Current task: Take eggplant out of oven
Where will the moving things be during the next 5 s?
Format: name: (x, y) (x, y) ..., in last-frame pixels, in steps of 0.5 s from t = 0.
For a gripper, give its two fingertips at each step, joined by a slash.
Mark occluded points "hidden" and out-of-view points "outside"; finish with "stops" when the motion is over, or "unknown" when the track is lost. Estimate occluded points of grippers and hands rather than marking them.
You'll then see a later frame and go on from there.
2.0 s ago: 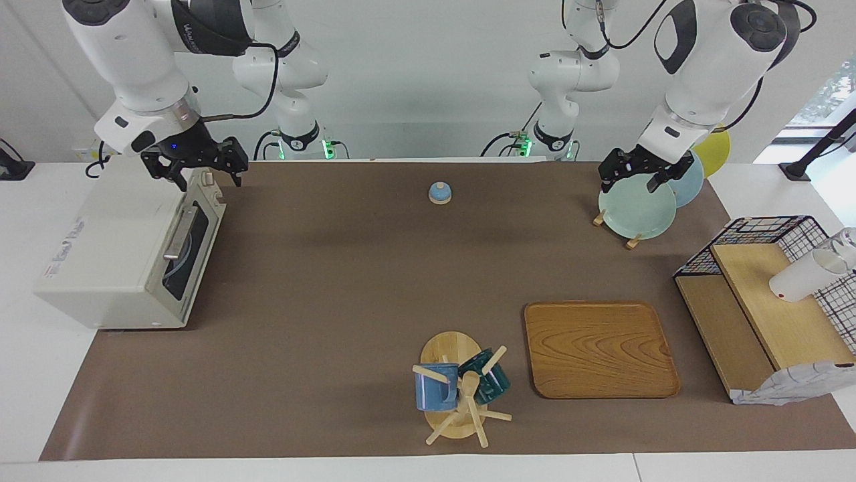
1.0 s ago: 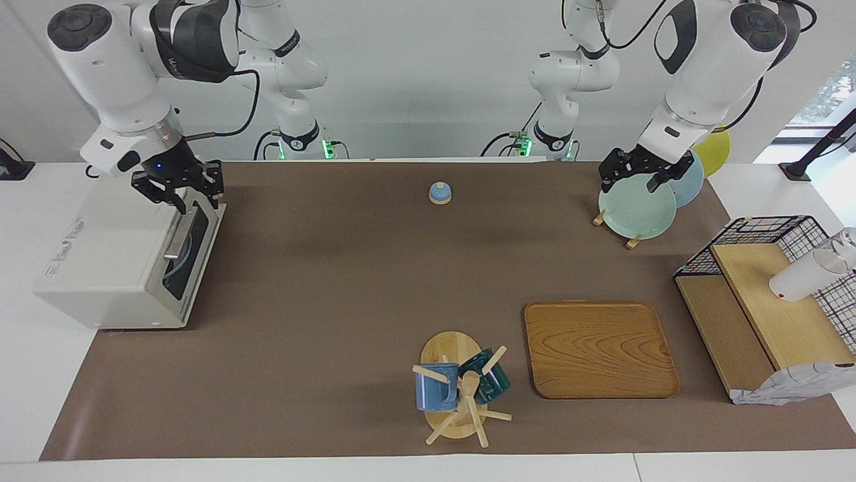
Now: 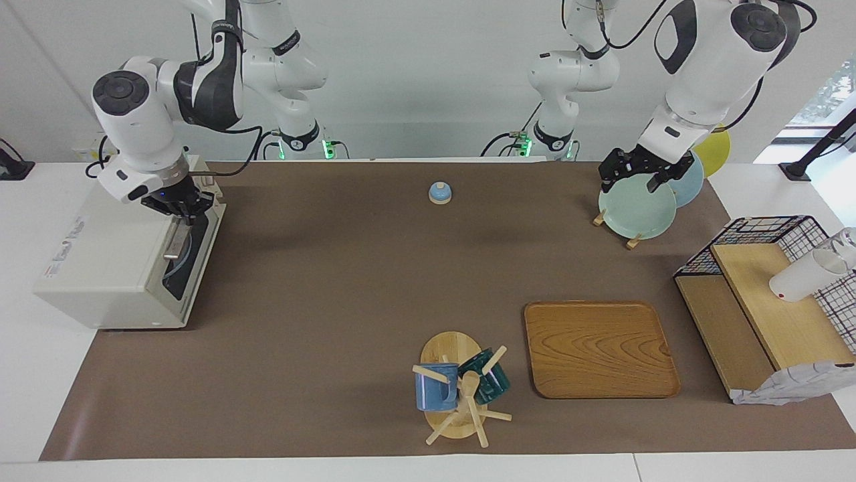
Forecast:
oven door: (189, 254) (197, 254) (214, 260) (228, 267) (233, 272) stops
light blue plate: (183, 254) (183, 254) (183, 254) (183, 254) (185, 254) (188, 254) (191, 254) (202, 257) (275, 247) (386, 242) (434, 250)
dark purple eggplant: hidden (165, 249) (175, 248) (186, 248) (192, 249) (193, 249) (196, 250) (207, 250) (278, 242) (387, 240) (436, 248)
robot's right gripper: (189, 222)/(189, 222) (203, 226)/(204, 226) (252, 251)/(253, 251) (268, 267)/(268, 267) (275, 275)/(276, 275) (250, 253)/(273, 252) (218, 248)/(245, 247) (232, 251)/(236, 250) (309, 236)/(310, 236) (432, 231)/(433, 231) (470, 245)/(471, 245)

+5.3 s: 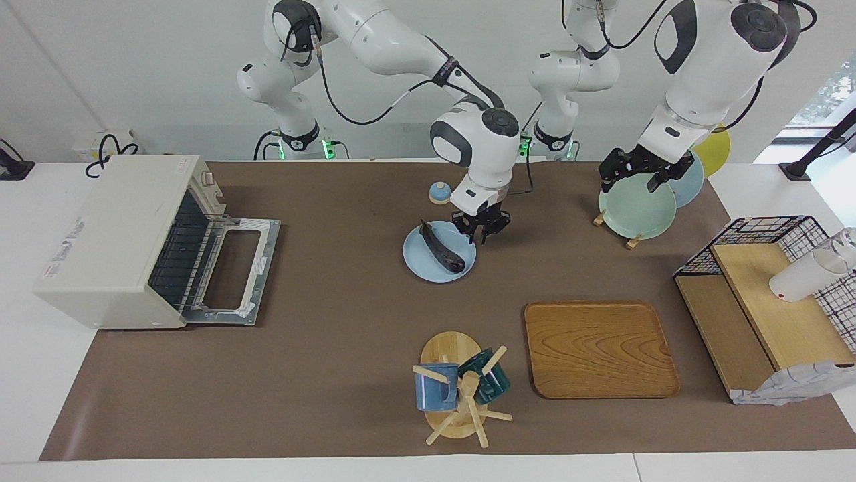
oven door: (233, 272) (233, 272) (233, 272) (233, 272) (232, 271) (222, 266) (201, 256) (189, 254) stops
dark purple eggplant: (441, 249) (440, 250) (440, 250) (440, 250) (441, 251) (457, 255) (498, 265) (593, 297) (603, 332) stops
robot's left gripper: (608, 189)/(650, 188) (607, 191)/(648, 188) (532, 213)/(568, 202) (448, 249)/(477, 234) (428, 265)/(453, 249) (436, 263)/(446, 257) (492, 276)/(504, 271) (586, 306)/(598, 303) (596, 338)/(610, 337) (595, 338)/(621, 337) (620, 302)/(659, 297)
robot's right gripper: (472, 243)/(481, 243) (417, 238)/(423, 238) (305, 260)/(305, 260) (281, 270)/(282, 270) (275, 271)/(275, 271) (267, 265)/(267, 265) (227, 239)/(227, 239) (189, 217)/(189, 216) (190, 199)/(216, 197) (190, 198)/(237, 191) (186, 198)/(233, 191)

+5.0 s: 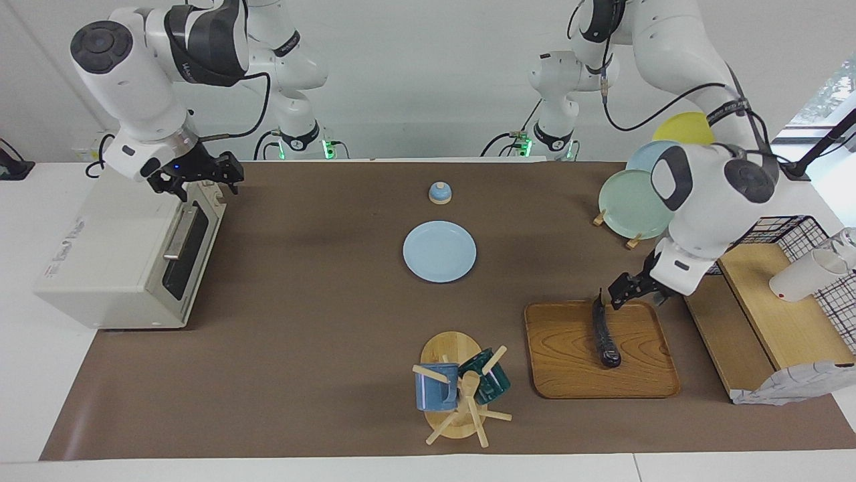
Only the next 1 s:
robot's left gripper: (620, 304)/(658, 299) (633, 204)/(675, 200) (619, 190)/(659, 186)

